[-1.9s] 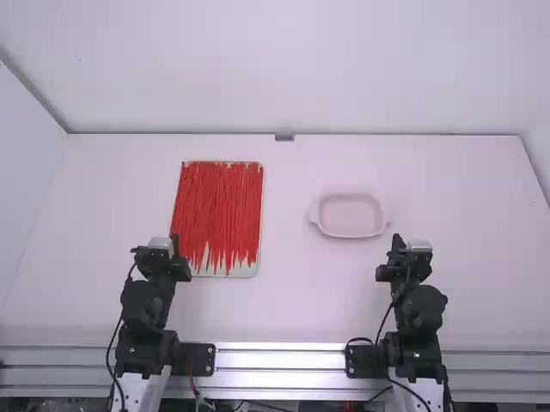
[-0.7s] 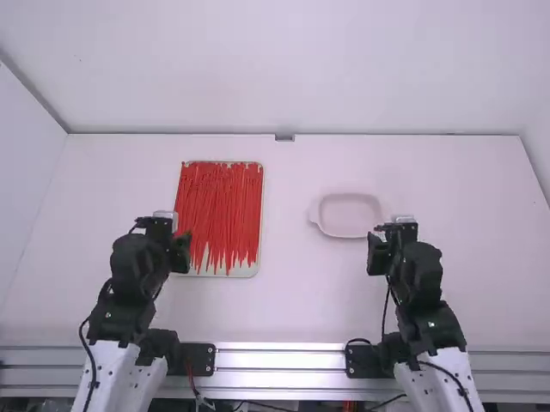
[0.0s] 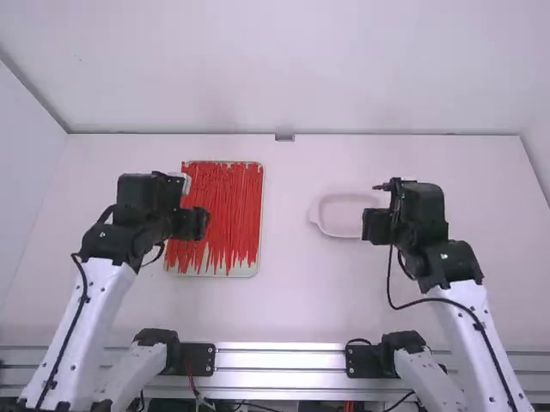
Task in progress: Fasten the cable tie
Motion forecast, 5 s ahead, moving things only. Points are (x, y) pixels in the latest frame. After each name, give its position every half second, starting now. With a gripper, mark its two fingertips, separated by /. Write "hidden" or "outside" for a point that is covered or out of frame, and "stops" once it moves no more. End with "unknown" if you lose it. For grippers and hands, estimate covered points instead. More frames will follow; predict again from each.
robot's left gripper: (180, 214)/(210, 217) (183, 204)/(218, 205) (188, 190)/(223, 190) (195, 161)/(229, 160) (213, 168)/(236, 165) (228, 184)/(242, 183) (230, 189)/(244, 188) (219, 176)/(234, 175) (226, 183)/(234, 182) stops
robot's right gripper: (364, 215)/(397, 213) (360, 209)/(399, 209) (331, 206)/(370, 200) (318, 207)/(355, 199) (318, 209)/(355, 201) (319, 211)/(356, 204) (319, 212)/(356, 204) (320, 215)/(357, 208) (321, 218)/(358, 211) (323, 216)/(360, 211) (326, 214)/(363, 209)

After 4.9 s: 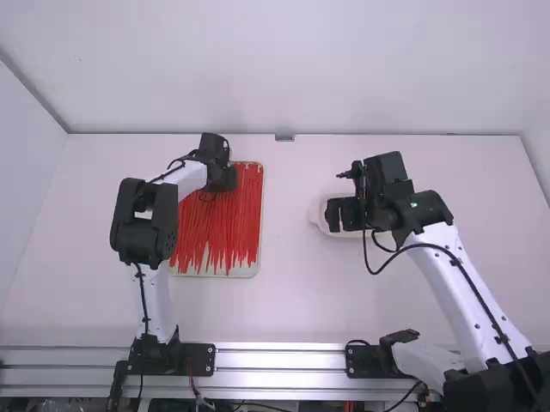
red cable tie: (220, 211) (220, 211) (220, 211) (220, 211) (220, 211) (220, 211) (219, 211) (217, 209) (215, 202) (213, 180) (198, 165)
robot's left gripper: (229, 183)/(232, 183) (229, 181)/(232, 181) (229, 181)/(232, 180) (229, 181)/(231, 180) (229, 182)/(231, 182) (229, 182)/(231, 182) (228, 183)/(232, 183) (230, 182)/(230, 182) (229, 171)/(229, 171) (225, 139)/(225, 139) (211, 105)/(212, 105)

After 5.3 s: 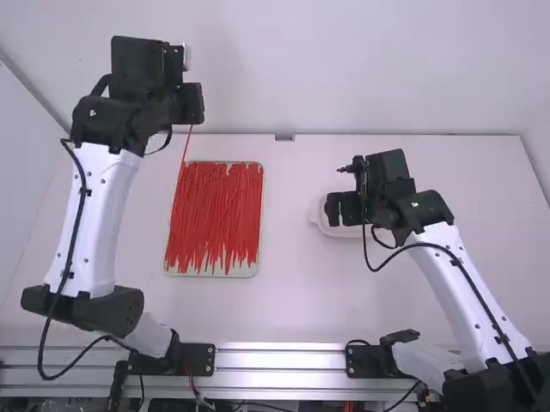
red cable tie: (184, 157) (197, 180) (226, 182) (248, 181) (261, 183) (266, 184) (266, 185) (286, 182) (283, 187) (277, 169) (271, 145)
robot's left gripper: (196, 97)/(197, 97) (201, 140)/(202, 140) (237, 138)/(237, 138) (254, 132)/(254, 133) (262, 132)/(262, 133) (262, 127)/(262, 127) (265, 124)/(265, 130) (260, 125)/(263, 146) (281, 137)/(279, 155) (287, 145)/(287, 145) (273, 122)/(273, 122)
robot's right gripper: (325, 207)/(363, 203) (313, 207)/(348, 199) (280, 196)/(305, 175) (266, 194)/(277, 156) (261, 189)/(266, 162) (264, 177)/(264, 172) (264, 174)/(264, 174) (285, 173)/(285, 173) (281, 178)/(281, 178) (282, 177)/(282, 177) (285, 192)/(288, 149)

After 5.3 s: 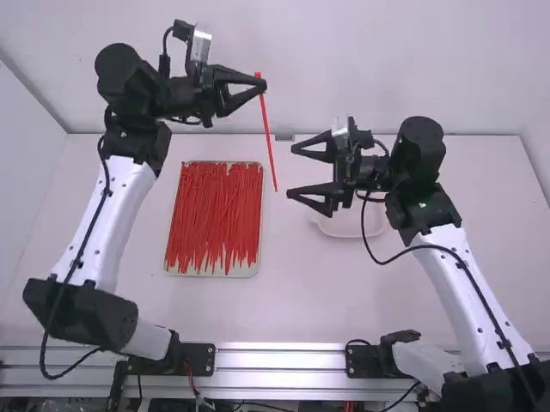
red cable tie: (267, 131) (272, 143) (278, 154) (283, 166) (286, 165) (290, 164) (289, 158) (288, 152) (290, 147) (286, 142) (285, 140)
robot's left gripper: (264, 84)/(264, 84) (270, 78)/(270, 78) (279, 97)/(279, 97) (284, 95)/(284, 95) (290, 96)/(290, 96) (290, 96)/(290, 96) (290, 104)/(290, 104) (289, 118)/(289, 118) (288, 124)/(288, 124) (288, 119)/(288, 119) (289, 116)/(289, 116)
robot's right gripper: (288, 192)/(292, 150) (308, 197)/(311, 141) (302, 210)/(301, 163) (286, 216)/(285, 195) (291, 206)/(291, 196) (291, 201)/(291, 201) (291, 198)/(291, 198) (291, 175)/(291, 175) (295, 149)/(295, 149) (281, 155)/(281, 155) (282, 151)/(282, 151)

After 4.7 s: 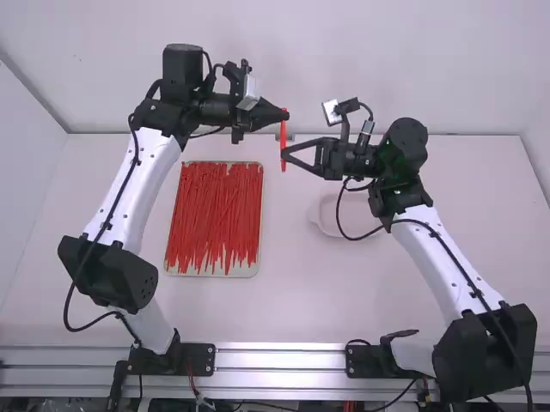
red cable tie: (284, 140) (285, 140) (287, 140) (287, 141) (287, 141) (288, 142) (289, 144) (291, 149) (293, 155) (297, 162) (302, 165)
robot's left gripper: (289, 116)/(289, 116) (289, 117)/(289, 117) (292, 117)/(292, 117) (294, 118)/(294, 118) (293, 120)/(293, 120) (293, 121)/(293, 121) (299, 129)/(299, 129) (299, 135)/(299, 135) (298, 144)/(298, 144) (303, 151)/(303, 151) (311, 156)/(311, 156)
robot's right gripper: (282, 154)/(282, 154) (285, 149)/(285, 149) (285, 149)/(285, 149) (285, 148)/(285, 148) (284, 149)/(284, 149) (287, 146)/(287, 146) (290, 141)/(290, 141) (292, 142)/(292, 142) (298, 142)/(298, 143) (306, 136)/(306, 138) (300, 137)/(300, 138)

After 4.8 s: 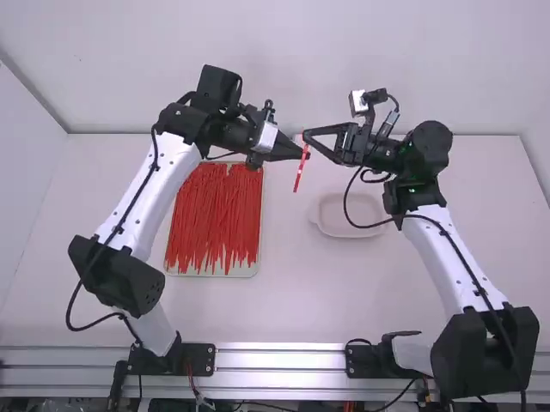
red cable tie: (302, 165) (302, 165) (302, 166) (303, 169) (304, 172) (306, 176) (313, 147) (319, 119) (326, 96) (335, 95) (343, 95)
robot's left gripper: (309, 156)/(309, 156) (310, 156)/(310, 156) (310, 156)/(310, 156) (310, 162)/(310, 162) (309, 179)/(309, 179) (306, 196)/(306, 196) (304, 203)/(304, 203) (310, 177)/(310, 177) (317, 139)/(317, 139) (317, 144)/(317, 144) (333, 148)/(333, 148)
robot's right gripper: (304, 135)/(304, 136) (300, 137)/(300, 137) (300, 138)/(300, 138) (299, 142)/(299, 142) (304, 142)/(304, 142) (303, 143)/(303, 143) (308, 138)/(308, 138) (326, 131)/(322, 130) (326, 138)/(322, 136) (327, 136)/(322, 132) (327, 129)/(324, 126)

